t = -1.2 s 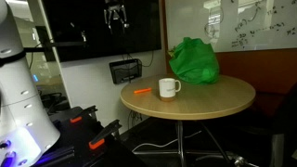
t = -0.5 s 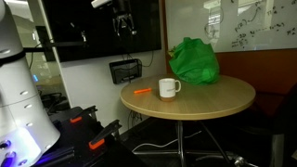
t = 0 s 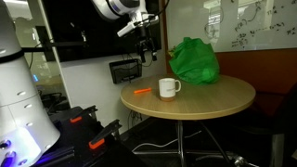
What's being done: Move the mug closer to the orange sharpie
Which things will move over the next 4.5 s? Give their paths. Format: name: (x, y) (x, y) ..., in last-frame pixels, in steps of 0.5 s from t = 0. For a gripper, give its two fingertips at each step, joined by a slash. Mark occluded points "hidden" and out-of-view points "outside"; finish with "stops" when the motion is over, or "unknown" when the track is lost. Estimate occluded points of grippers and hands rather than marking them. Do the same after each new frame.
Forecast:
white mug with brown base: (168, 90) (168, 90) (168, 90) (167, 89) (160, 87) (153, 86) (147, 85) (146, 87) stops
gripper: (155, 60)/(144, 62) (165, 76)/(155, 76) (166, 81)/(157, 81) (164, 86)/(160, 86) (162, 86)/(161, 86) (151, 80)/(150, 80) (142, 81)/(141, 80) (142, 82)/(140, 82) (145, 78)/(138, 77) unknown

